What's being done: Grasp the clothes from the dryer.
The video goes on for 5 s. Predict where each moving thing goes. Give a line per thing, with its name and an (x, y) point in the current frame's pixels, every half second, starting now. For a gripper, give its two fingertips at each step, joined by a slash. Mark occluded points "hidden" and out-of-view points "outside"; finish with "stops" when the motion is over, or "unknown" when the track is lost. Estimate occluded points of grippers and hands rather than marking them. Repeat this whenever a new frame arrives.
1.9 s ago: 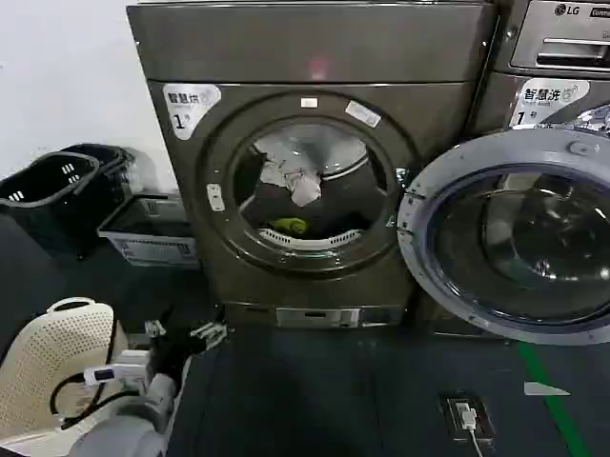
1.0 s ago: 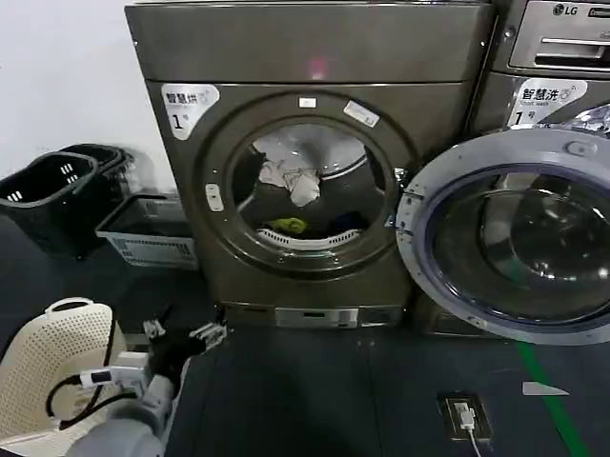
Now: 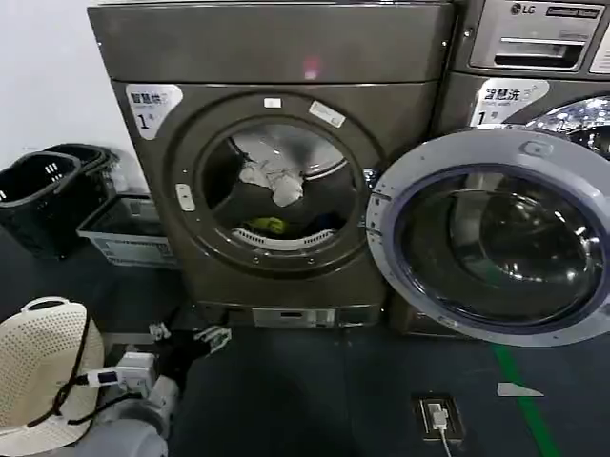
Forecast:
yellow-green cloth: (264, 227) (255, 227) (247, 227) (249, 231) (246, 238) (239, 250) (234, 263) (229, 277) (226, 293) (217, 311) (218, 325)

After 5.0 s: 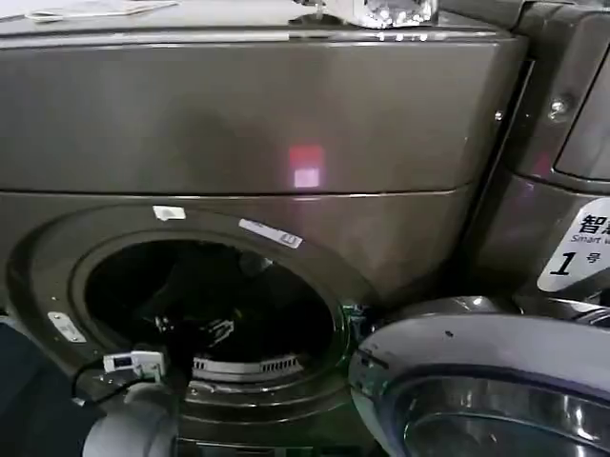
yellow-green cloth: (218, 325) (218, 325) (218, 325) (218, 325) (218, 325) (218, 325) (218, 325) (218, 325) (218, 325) (222, 323) (241, 308)
robot's left gripper: (185, 297)/(223, 299) (191, 278)/(226, 281) (212, 243)/(238, 263) (238, 263)/(243, 294) (239, 277)/(234, 308) (249, 297)/(242, 327) (249, 313)/(242, 343) (247, 336)/(247, 336) (248, 334)/(248, 334) (251, 332)/(251, 332) (256, 324)/(256, 324)

